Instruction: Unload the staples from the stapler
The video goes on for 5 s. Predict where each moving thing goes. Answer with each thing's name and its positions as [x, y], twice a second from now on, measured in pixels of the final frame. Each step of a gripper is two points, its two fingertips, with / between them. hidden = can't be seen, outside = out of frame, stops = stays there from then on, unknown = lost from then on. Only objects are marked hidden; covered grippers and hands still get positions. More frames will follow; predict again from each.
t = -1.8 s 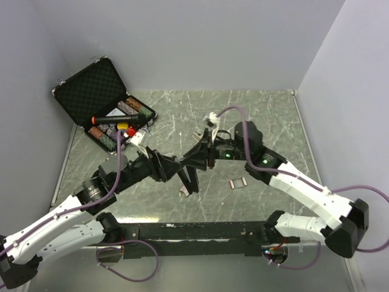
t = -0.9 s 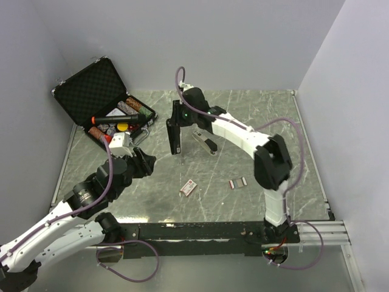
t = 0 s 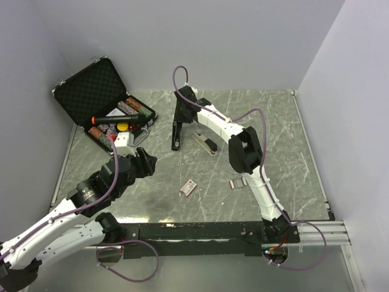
beige and black stapler: [205, 143] [205, 143] [205, 143] [205, 143] [205, 143] [205, 143] [206, 143] [208, 142] [209, 140] [214, 139] [214, 138]
robot's left gripper: [143, 158]/[156, 158] [143, 158]/[156, 158] [147, 154]/[162, 154] [181, 133]/[195, 134] [198, 126]/[200, 126] [202, 121]/[202, 121] [204, 126]/[204, 126] [198, 135]/[198, 135] [196, 144]/[196, 144] [200, 142]/[200, 142] [199, 131]/[209, 134]
robot's right gripper: [176, 120]/[181, 121] [172, 123]/[181, 124] [179, 120]/[190, 122] [206, 141]/[213, 142] [211, 148]/[211, 148] [207, 153]/[207, 153] [206, 149]/[206, 149] [211, 143]/[211, 143] [217, 144]/[217, 144] [223, 136]/[223, 136] [228, 132]/[234, 134]

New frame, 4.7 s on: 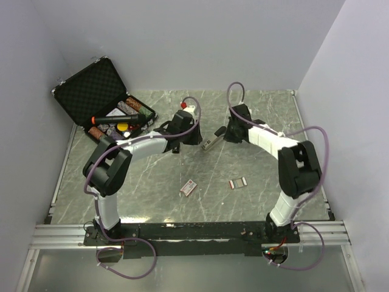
beige and black stapler: [214, 138] [214, 138] [214, 138] [214, 138] [213, 138] [212, 139] [210, 147] [203, 155] [195, 162] [187, 171] [183, 174]
robot's left gripper: [197, 139]/[202, 140] [204, 130]/[216, 135] [210, 129]/[221, 137] [212, 130]/[222, 138] [217, 131]/[223, 136] [218, 132]/[222, 135] [216, 139]/[219, 142] [216, 145]/[219, 149] [203, 153]/[205, 158] [193, 165]/[194, 170] [189, 167]/[190, 173]
robot's right gripper: [225, 138]/[227, 139] [228, 136]/[235, 139] [229, 140]/[237, 142] [228, 144]/[236, 147] [228, 145]/[236, 147] [227, 146]/[235, 148] [227, 143]/[234, 145] [223, 141]/[230, 140] [208, 150]/[212, 146] [201, 161]/[203, 153] [198, 169]/[199, 160]

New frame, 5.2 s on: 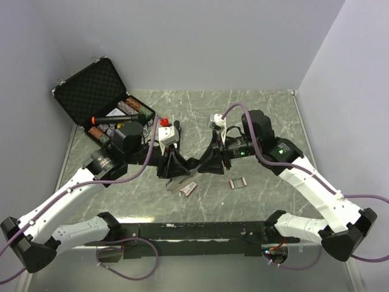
beige and black stapler: [183, 175] [179, 180] [173, 172] [174, 169] [176, 171] [177, 169] [179, 166] [180, 165] [178, 163] [175, 160] [172, 159]
robot's left gripper: [189, 167]/[190, 173] [186, 170]/[187, 175] [185, 157]/[186, 163] [188, 155]/[189, 161] [188, 161]/[189, 167] [186, 159]/[188, 164] [187, 156]/[190, 161] [186, 152]/[189, 157] [183, 147]/[187, 151] [180, 143]/[185, 145] [174, 135]/[180, 136]
robot's right gripper: [197, 170]/[198, 162] [196, 173]/[196, 171] [193, 182]/[193, 182] [192, 179]/[192, 179] [197, 167]/[197, 167] [203, 159]/[203, 159] [196, 154]/[196, 154] [192, 153]/[192, 153] [186, 155]/[186, 155] [181, 160]/[181, 160] [174, 164]/[174, 164]

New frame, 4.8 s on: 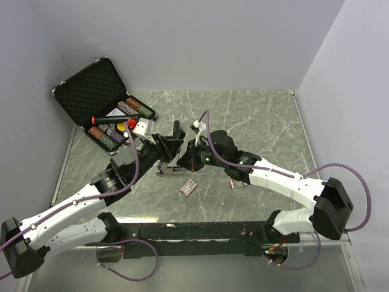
beige and black stapler: [172, 158] [171, 159] [170, 160] [171, 159] [174, 149] [170, 146] [168, 147] [167, 148] [170, 149] [173, 149] [179, 140]
robot's left gripper: [176, 137]/[182, 139] [171, 133]/[177, 133] [172, 127]/[178, 127] [174, 128]/[180, 129] [171, 126]/[177, 127] [162, 124]/[168, 124] [156, 126]/[162, 127] [155, 129]/[161, 130] [162, 136]/[168, 138] [169, 139]/[174, 140] [176, 130]/[182, 131]
robot's right gripper: [177, 163]/[177, 163] [171, 167]/[171, 167] [168, 174]/[168, 174] [168, 175]/[168, 175] [180, 166]/[180, 166] [189, 171]/[189, 171] [186, 173]/[186, 173] [185, 167]/[185, 167] [184, 152]/[184, 152] [185, 147]/[185, 147] [195, 149]/[195, 149]

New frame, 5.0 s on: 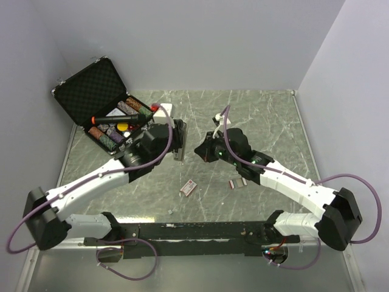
beige and black stapler: [179, 141] [164, 134] [163, 138] stops
robot's left gripper: [176, 130]/[182, 131] [160, 123]/[166, 123] [159, 129]/[164, 129] [160, 132]/[166, 132] [159, 125]/[171, 124] [165, 123]/[177, 123] [161, 133]/[173, 134] [160, 142]/[172, 144] [160, 149]/[172, 153] stops
robot's right gripper: [195, 149]/[195, 149] [199, 155]/[199, 155] [199, 160]/[199, 160] [201, 161]/[201, 161] [202, 163]/[202, 163] [206, 168]/[212, 166] [235, 161]/[238, 162] [249, 170]/[249, 170] [254, 176]/[254, 176] [251, 180]/[251, 180] [243, 180]/[243, 180]

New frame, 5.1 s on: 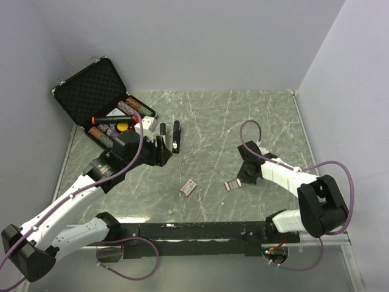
open staple box tray: [233, 184] [223, 188] [220, 190] stops
robot's right gripper: [242, 181]/[242, 181] [232, 185]/[232, 185] [231, 189]/[231, 189] [222, 180]/[228, 181] [195, 194]/[203, 192] [194, 197]/[202, 195] [195, 199]/[205, 198] [194, 199]/[203, 199] stops

